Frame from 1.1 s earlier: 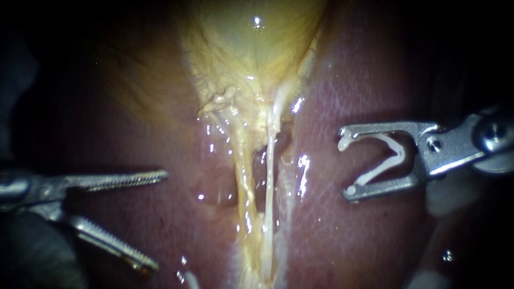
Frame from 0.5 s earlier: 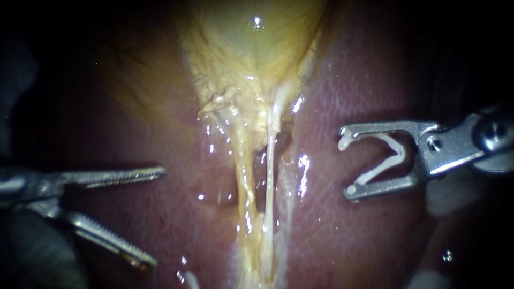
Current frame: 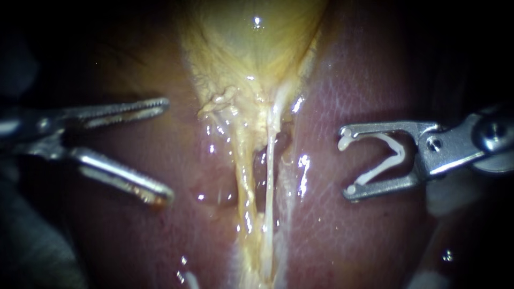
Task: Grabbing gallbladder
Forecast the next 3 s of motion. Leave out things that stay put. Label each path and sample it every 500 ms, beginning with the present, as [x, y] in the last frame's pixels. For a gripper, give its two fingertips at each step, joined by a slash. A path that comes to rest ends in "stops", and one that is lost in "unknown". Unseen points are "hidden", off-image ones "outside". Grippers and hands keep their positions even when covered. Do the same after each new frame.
left gripper: [168, 103]/[172, 197] [206, 71]/[217, 155] [227, 71]/[240, 137] [232, 79]/[240, 120] [230, 85]/[232, 100] [218, 71]/[218, 80] [209, 59]/[208, 68]

